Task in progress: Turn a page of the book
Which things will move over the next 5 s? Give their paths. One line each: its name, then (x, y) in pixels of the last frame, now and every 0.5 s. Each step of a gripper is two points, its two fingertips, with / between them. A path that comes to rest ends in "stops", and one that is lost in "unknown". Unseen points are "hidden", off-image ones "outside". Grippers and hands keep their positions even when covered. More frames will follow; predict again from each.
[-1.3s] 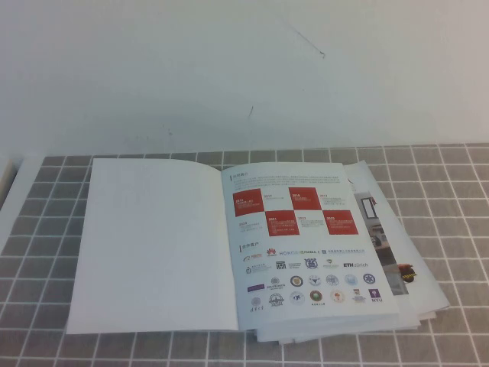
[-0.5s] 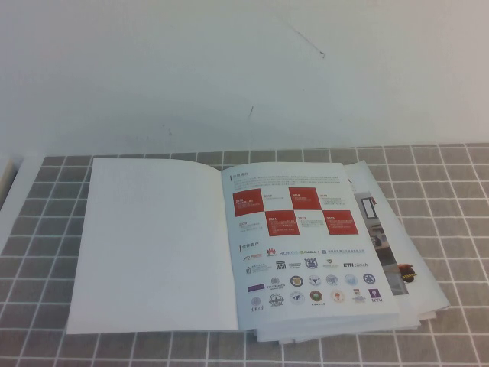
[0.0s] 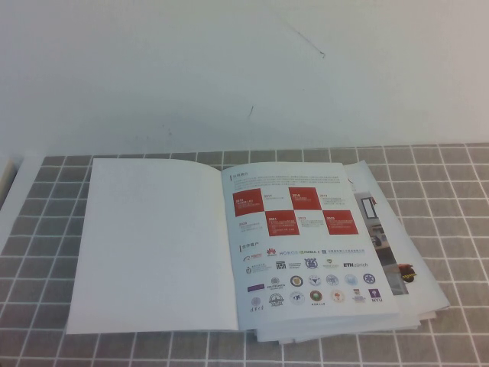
robot's left gripper: outside outside outside outside (142, 200)/(142, 200) (211, 220)/(211, 220) (202, 255)/(202, 255) (203, 254)/(203, 254) (204, 253)/(204, 253) (212, 248)/(212, 248) (215, 246)/(215, 246)
robot's right gripper: outside outside outside outside outside (382, 204)/(382, 204) (349, 225)/(365, 222) (349, 241)/(366, 240) (343, 235)/(359, 234) (365, 234)/(383, 233) (343, 242)/(359, 244)

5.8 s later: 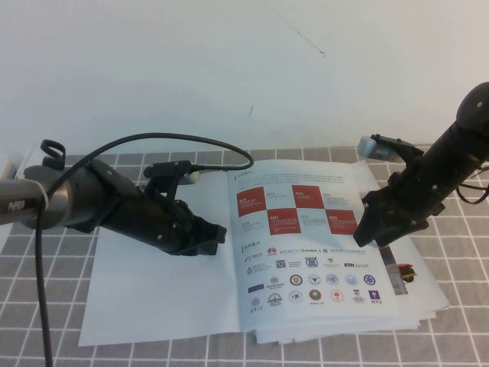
open white booklet: (237, 252) (237, 252) (232, 252) (227, 250) (226, 249) (233, 247) (237, 245) stops
robot's left gripper: (216, 246)/(216, 246) (216, 245)/(216, 245) (217, 244)/(217, 244) (219, 243)/(219, 243) (218, 259)/(218, 259) (228, 269)/(228, 269) (247, 261)/(247, 261) (223, 250)/(223, 250) (222, 262)/(222, 262) stops
robot's right gripper: (358, 243)/(375, 243) (355, 238)/(372, 238) (353, 243)/(370, 245) (323, 224)/(337, 229) (355, 227)/(371, 226) (351, 238)/(367, 238) (352, 238)/(367, 238) (355, 240)/(370, 240) (357, 241)/(373, 241) (353, 245)/(369, 247) (330, 233)/(343, 237)

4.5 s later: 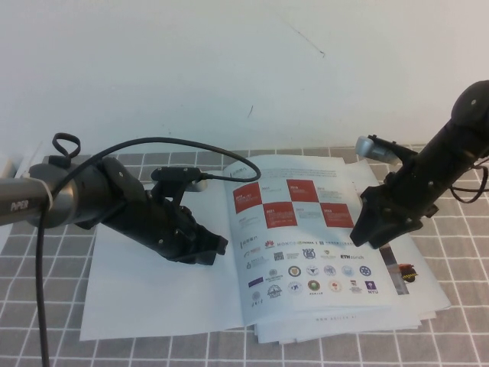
open white booklet: (237, 245) (238, 243) (238, 240) (239, 237) stops
robot's left gripper: (223, 261)/(223, 261) (224, 261)/(224, 261) (225, 261)/(225, 261) (225, 261)/(225, 261) (228, 260)/(228, 260) (230, 241)/(230, 241) (211, 222)/(211, 222) (291, 292)/(291, 292) (310, 305)/(310, 305) (292, 278)/(292, 278) (283, 269)/(283, 269)
robot's right gripper: (353, 245)/(369, 247) (330, 233)/(343, 237) (309, 209)/(320, 216) (280, 183)/(288, 192) (263, 152)/(271, 161) (243, 160)/(251, 170) (243, 160)/(251, 170) (243, 160)/(251, 170) (243, 160)/(251, 170) (243, 160)/(251, 170) (271, 115)/(278, 127)

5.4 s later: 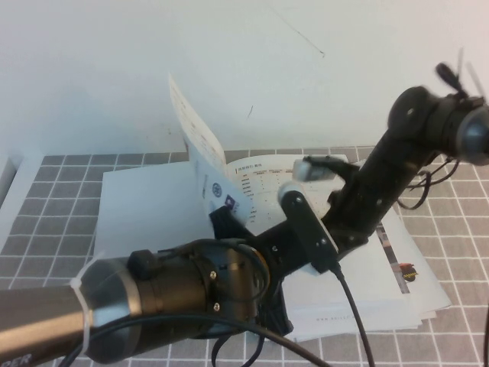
open white booklet: (241, 233) (239, 231) (241, 234) (241, 239) stops
robot's left gripper: (268, 265)/(268, 265) (227, 291)/(227, 291) (193, 299)/(193, 299) (222, 281)/(222, 281) (198, 213)/(198, 213) (212, 232)/(212, 232) (205, 260)/(205, 260) (194, 194)/(194, 194) (112, 54)/(112, 54) (25, 201)/(25, 201) (36, 287)/(36, 287)
robot's right gripper: (316, 262)/(317, 262) (324, 276)/(324, 276) (324, 276)/(324, 276) (324, 276)/(324, 276) (324, 276)/(324, 276) (324, 276)/(324, 276) (321, 282)/(321, 282) (327, 206)/(327, 206) (463, 50)/(463, 50) outside outside

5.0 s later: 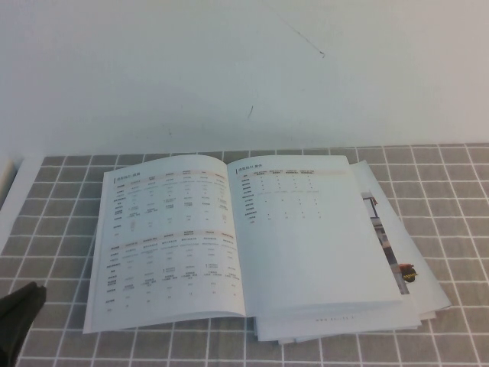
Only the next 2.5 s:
robot's left gripper: (36, 287)/(36, 287) (40, 294)/(40, 294) (12, 303)/(12, 303) outside outside outside

